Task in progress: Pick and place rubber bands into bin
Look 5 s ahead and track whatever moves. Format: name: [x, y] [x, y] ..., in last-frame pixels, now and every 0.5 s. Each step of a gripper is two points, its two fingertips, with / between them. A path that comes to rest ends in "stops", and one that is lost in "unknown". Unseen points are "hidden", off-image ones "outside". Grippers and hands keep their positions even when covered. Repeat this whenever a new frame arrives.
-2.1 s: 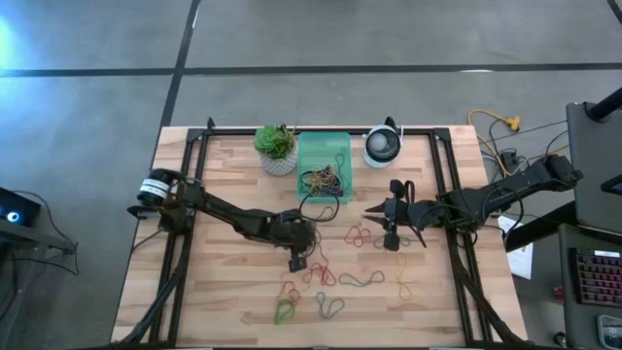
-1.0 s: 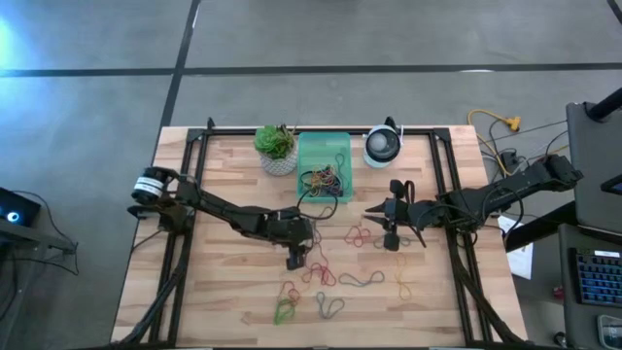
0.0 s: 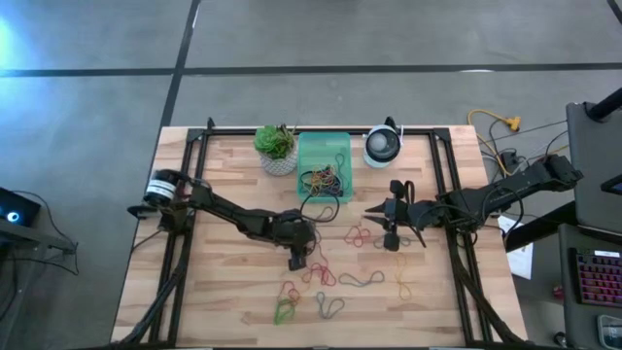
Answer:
red rubber band: [317, 259] [317, 259] [317, 257] [318, 256] [319, 228] [321, 193] [324, 175] [327, 176] [328, 180] stops
robot's left gripper: [310, 239]/[311, 249] [310, 243]/[310, 247] [310, 245]/[310, 245] [313, 244]/[313, 244] [317, 232]/[317, 232] [316, 193]/[316, 193] [319, 148]/[319, 148] [330, 156]/[331, 160] [321, 159]/[323, 166] [300, 207]/[300, 214] [282, 232]/[282, 239]
robot's right gripper: [365, 216]/[365, 212] [365, 216]/[365, 212] [365, 216]/[365, 212] [365, 216]/[366, 212] [365, 216]/[366, 212] [365, 216]/[366, 212] [365, 217]/[366, 213] [367, 217]/[367, 213] [367, 218]/[368, 214] [367, 218]/[368, 214] [367, 233]/[367, 230]

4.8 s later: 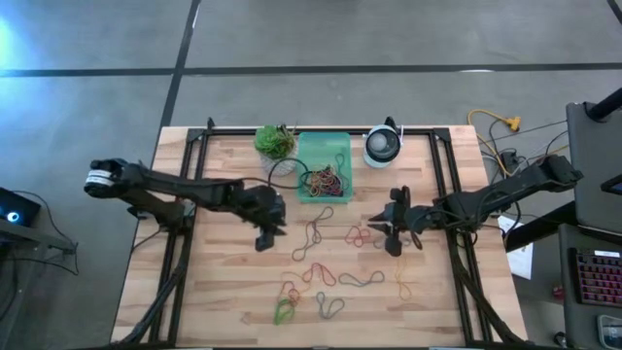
red rubber band: [358, 236] [358, 236] [357, 236] [356, 236] [355, 236] [348, 238] [334, 222] [329, 192] stops
robot's left gripper: [286, 225]/[286, 232] [280, 238]/[280, 245] [280, 238]/[279, 245] [280, 238]/[279, 245] [280, 238]/[279, 245] [280, 238]/[279, 245] [281, 238]/[280, 245] [281, 238]/[281, 245] [282, 238]/[281, 245] [282, 238]/[281, 245] [283, 243]/[282, 250]
robot's right gripper: [368, 225]/[368, 221] [362, 238]/[362, 235] [356, 239]/[355, 234] [359, 245]/[358, 236] [360, 241]/[360, 241] [354, 241]/[354, 241] [338, 220]/[338, 220] [334, 181]/[334, 181] [338, 172]/[338, 171] [333, 181]/[336, 173] [332, 224]/[330, 215]

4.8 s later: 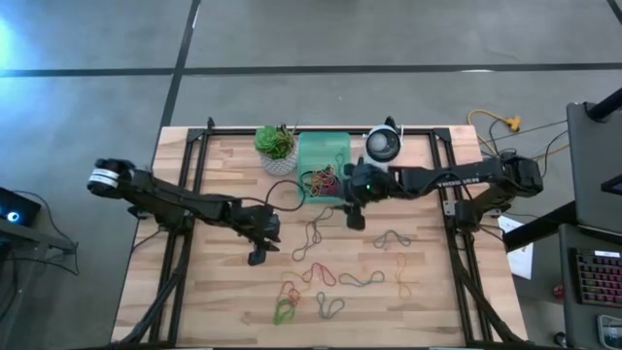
robot's left gripper: [280, 242]/[280, 249] [294, 256]/[292, 263] [302, 271]/[299, 278] [304, 270]/[302, 277] [305, 274]/[302, 281] [304, 274]/[303, 279] [303, 275]/[303, 275] [309, 259]/[308, 260] [303, 252]/[303, 253] [305, 265]/[305, 267] [307, 266]/[304, 274]
robot's right gripper: [331, 207]/[331, 198] [334, 239]/[332, 231] [340, 239]/[339, 233] stops

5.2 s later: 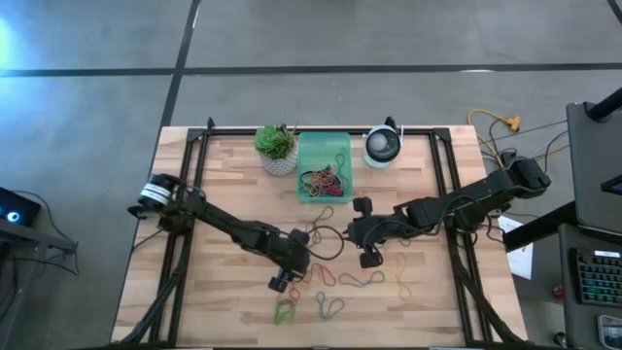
yellow rubber band: [300, 277] [300, 277] [300, 277] [300, 277] [302, 275] [311, 238] [322, 191] [322, 176] [318, 180] stops
robot's left gripper: [306, 268]/[302, 276] [306, 268]/[302, 277] [306, 269]/[303, 276] [304, 272]/[304, 272] [303, 267]/[303, 267] [311, 239]/[311, 239] [322, 187]/[322, 187] [317, 164]/[317, 164] [319, 168]/[320, 174] [319, 174]/[321, 181] [306, 211]/[306, 219]
robot's right gripper: [344, 238]/[343, 234] [344, 238]/[343, 234] [343, 238]/[343, 234] [343, 238]/[343, 234] [344, 238]/[344, 234] [344, 238]/[344, 234] [344, 238]/[344, 234] [344, 238]/[344, 234] [344, 238]/[344, 234] [347, 238]/[346, 235] [365, 248]/[365, 245]

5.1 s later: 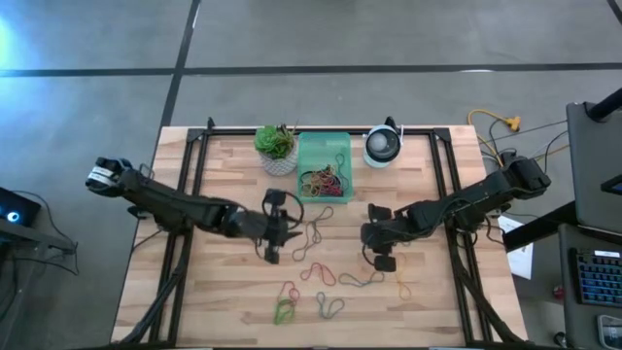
dark green rubber band: [392, 239] hidden [392, 239] [392, 239] [391, 239] hidden hidden hidden hidden [333, 204] [332, 188]
robot's left gripper: [303, 219]/[303, 228] [294, 241]/[293, 249] [283, 239]/[282, 247] stops
robot's right gripper: [368, 248]/[368, 244] [392, 236]/[392, 232] [396, 237]/[397, 228] [397, 243]/[400, 233] [397, 243]/[401, 235] [399, 239]/[399, 239] [385, 246]/[385, 246] [365, 251]/[365, 251] [346, 244]/[346, 244] [337, 199]/[337, 199] [339, 176]/[339, 175]

